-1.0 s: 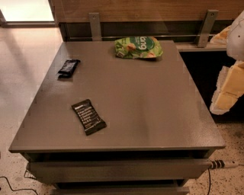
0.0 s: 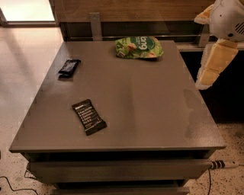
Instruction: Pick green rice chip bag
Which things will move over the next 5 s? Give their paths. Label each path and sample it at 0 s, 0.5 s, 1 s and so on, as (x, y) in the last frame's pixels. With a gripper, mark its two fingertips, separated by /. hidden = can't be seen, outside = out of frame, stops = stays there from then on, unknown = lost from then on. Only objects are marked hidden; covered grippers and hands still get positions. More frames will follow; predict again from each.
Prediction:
robot gripper: (201, 88)/(195, 21) (174, 71)/(172, 11) (157, 64)/(161, 8) (155, 60)/(159, 7) (148, 59)/(153, 8) (139, 56)/(147, 13) (135, 54)/(143, 20) (136, 58)/(142, 25) (136, 62)/(142, 31) (135, 60)/(140, 36) (134, 59)/(138, 41)

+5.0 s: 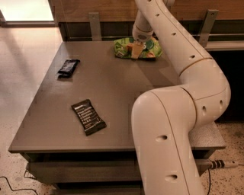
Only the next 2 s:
green rice chip bag: (138, 48) (137, 48) (137, 45) (137, 41) (137, 38)
robot gripper: (134, 59)/(138, 41) (134, 58)/(137, 46) (134, 54)/(137, 45) (134, 50)/(137, 41) (135, 46)/(137, 38)

